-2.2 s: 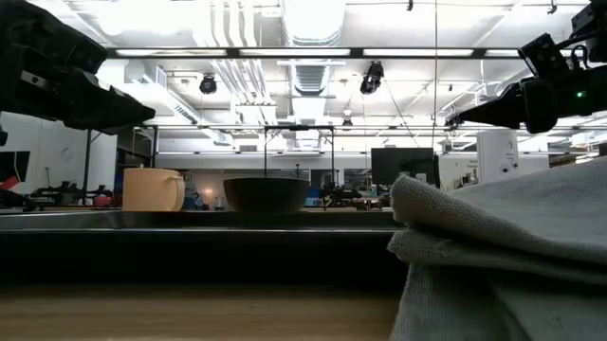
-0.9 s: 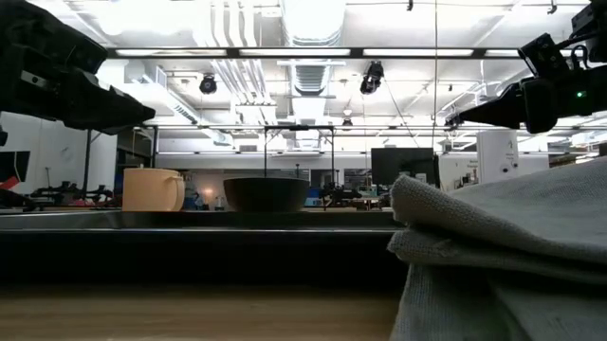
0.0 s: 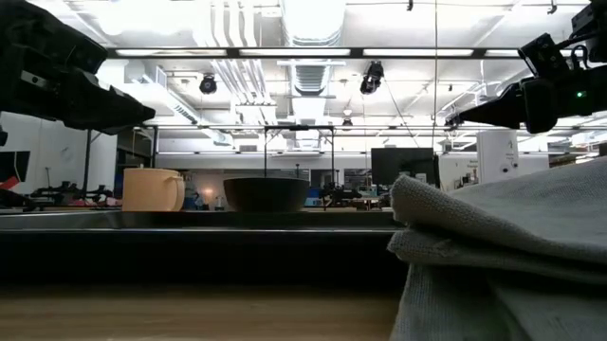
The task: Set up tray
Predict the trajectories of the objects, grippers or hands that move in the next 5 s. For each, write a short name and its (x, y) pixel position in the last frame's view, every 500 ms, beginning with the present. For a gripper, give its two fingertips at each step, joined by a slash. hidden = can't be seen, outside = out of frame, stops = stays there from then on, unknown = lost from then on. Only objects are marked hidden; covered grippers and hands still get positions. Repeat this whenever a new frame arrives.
robot's left gripper: (146, 127)/(139, 124) (146, 127)/(139, 124) (159, 109)/(155, 106) (165, 85)/(167, 83) (159, 96)/(161, 93) (162, 124)/(165, 125) (151, 146)/(155, 146) (147, 160)/(152, 162) (144, 178)/(148, 182) (142, 187)/(146, 192) (145, 200)/(149, 206)

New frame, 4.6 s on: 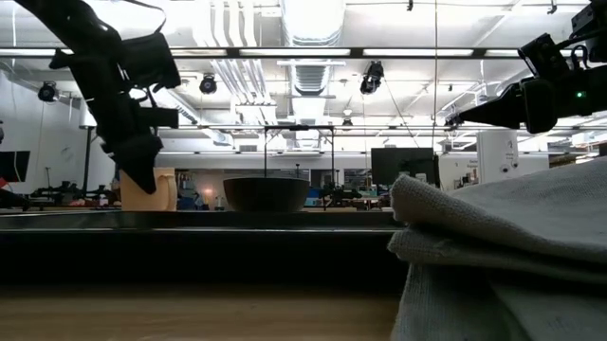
peach mug: (148, 191) (140, 191) (137, 190) (141, 188) (147, 185) (146, 174) (144, 162) (139, 175) (133, 181) (139, 184) (139, 188)
robot's left gripper: (145, 189)/(149, 193) (144, 202)/(148, 207) (146, 204)/(147, 205) (149, 201)/(149, 201) (160, 191)/(160, 191) (170, 176)/(170, 176) (162, 160)/(162, 160) (161, 178)/(161, 178) (147, 185)/(147, 185) (154, 193)/(154, 193) (150, 200)/(150, 200)

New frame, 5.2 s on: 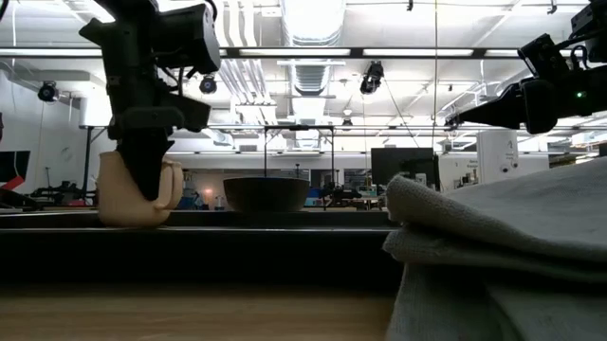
peach mug: (138, 189) (141, 190) (144, 190) (153, 190) (163, 189) (169, 189) (156, 190) (150, 190) stops
robot's left gripper: (152, 198)/(152, 198) (152, 197)/(154, 197) (161, 190)/(164, 189) (168, 167)/(170, 166) (184, 153)/(186, 152) (211, 146)/(213, 144) (193, 167)/(192, 167) (206, 156)/(205, 155) (236, 120)/(234, 118) (198, 132)/(195, 129) (180, 111)/(176, 108)

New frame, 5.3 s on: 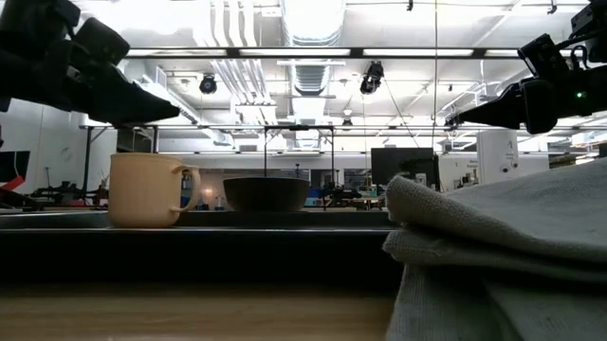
robot's left gripper: (173, 108)/(169, 104) (168, 93)/(164, 89) (168, 101)/(163, 97) (166, 108)/(162, 106) stops
robot's right gripper: (459, 119)/(459, 118) (459, 118)/(460, 119) (458, 124)/(459, 125) (456, 149)/(456, 149) (453, 157)/(454, 154) (464, 197)/(460, 189) (477, 227)/(471, 215) (473, 232)/(468, 219) (473, 229)/(471, 225) (473, 226)/(473, 226) (447, 204)/(447, 204)

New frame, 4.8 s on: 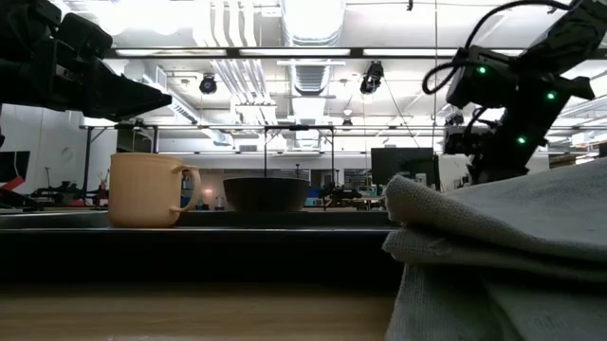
white plate: hidden (426, 188) (414, 180) (402, 181) (390, 180) (380, 177) (373, 173) (353, 171) (324, 170) (296, 170) (274, 143)
robot's right gripper: (463, 217)/(463, 217) (434, 190)/(433, 190) (427, 182)/(427, 182) (432, 183)/(432, 183) (449, 180)/(449, 179) (460, 178)/(460, 178) (464, 175)/(464, 175) (449, 203)/(449, 203) (430, 195)/(430, 195) (417, 174)/(417, 174) (418, 161)/(418, 161)

